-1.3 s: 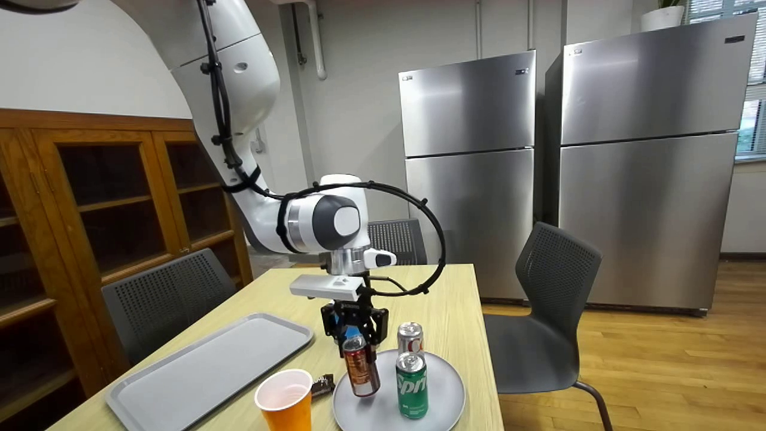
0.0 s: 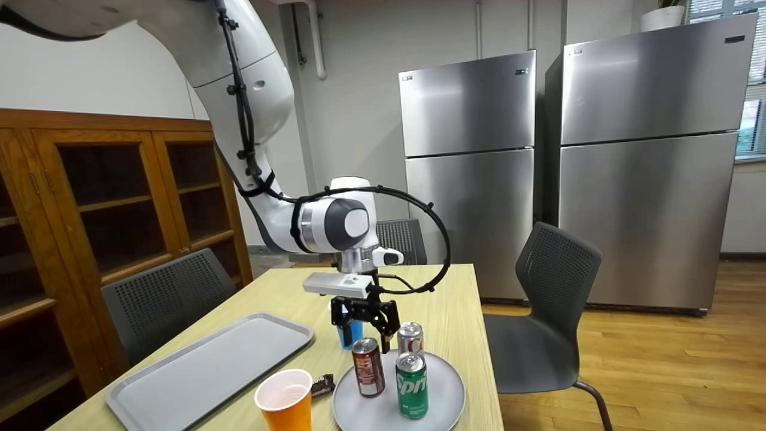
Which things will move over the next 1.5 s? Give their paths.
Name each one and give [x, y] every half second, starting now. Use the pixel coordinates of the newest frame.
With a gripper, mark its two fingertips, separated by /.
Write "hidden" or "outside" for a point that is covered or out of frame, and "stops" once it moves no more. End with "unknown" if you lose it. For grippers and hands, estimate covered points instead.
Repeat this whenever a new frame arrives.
gripper: [386, 351]/[350, 346] [388, 333]/[352, 328] [386, 309]/[351, 306] [368, 292]/[334, 291]

